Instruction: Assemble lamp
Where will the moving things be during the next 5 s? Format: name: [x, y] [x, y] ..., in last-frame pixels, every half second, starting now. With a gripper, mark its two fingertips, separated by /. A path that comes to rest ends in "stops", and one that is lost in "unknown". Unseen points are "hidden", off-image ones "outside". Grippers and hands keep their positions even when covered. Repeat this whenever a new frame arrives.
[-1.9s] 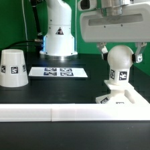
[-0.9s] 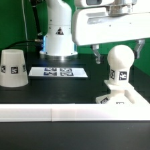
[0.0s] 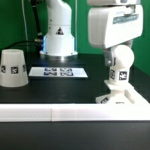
gripper: [112, 65]/[125, 58] [119, 66]/[123, 60] [119, 66]/[123, 60] [114, 65]/[128, 61] [109, 63]/[132, 62] [106, 62]/[133, 62] [108, 62]/[132, 64] [113, 61]/[131, 65] [116, 61]/[130, 65] [111, 61]/[135, 65] [108, 62]/[139, 62]

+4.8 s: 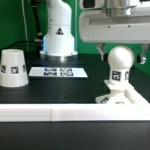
white lamp base: [118, 97] [118, 97] [118, 97] [118, 97] [117, 97] [117, 98] [117, 98] [118, 97] [115, 97] stops
gripper: [109, 61]/[138, 63] [109, 63]/[140, 61] [110, 64]/[136, 61] [113, 67]/[129, 61] [115, 68]/[125, 62] [114, 67]/[125, 62] [110, 66]/[131, 64] [107, 65]/[133, 64] [107, 64]/[132, 66] [111, 63]/[133, 66] [112, 62]/[141, 64]

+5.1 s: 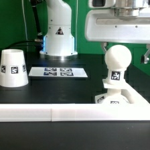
white lamp shade: [13, 69] [13, 69] [13, 69] [13, 69] [13, 69] [13, 69] [13, 69] [13, 69] [13, 69] [14, 69] [26, 63]
gripper: [112, 60]/[142, 62] [111, 57]/[139, 58] [88, 51]/[114, 51] [76, 52]/[102, 52] [54, 51]/[79, 52] [30, 48]/[54, 49] [19, 47]/[42, 48] [15, 49]/[38, 50] [13, 55]/[36, 56] [20, 58]/[30, 59] [26, 58]/[27, 58]

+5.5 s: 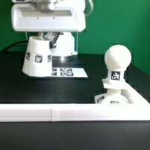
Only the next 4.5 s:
white lamp bulb: [117, 64] [117, 64] [117, 64] [117, 64] [117, 64] [117, 64] [115, 64] [114, 64] [112, 64] [112, 64]
white lamp base: [114, 97] [114, 97] [114, 97] [114, 97] [114, 97] [114, 97] [112, 97] [111, 97] [109, 97] [109, 97]
white lamp shade: [38, 57] [49, 43] [51, 41] [75, 31] [98, 23] [115, 23] [115, 32] [114, 42] [111, 53] [111, 63]
gripper: [49, 48]/[50, 48] [61, 28]/[63, 28] [62, 31]/[64, 31] [88, 17]/[90, 17] [112, 2]/[114, 2] [131, 8]/[133, 7] [132, 16]/[134, 16] [130, 29]/[132, 29] [127, 40]/[129, 40] [127, 46]/[129, 46]

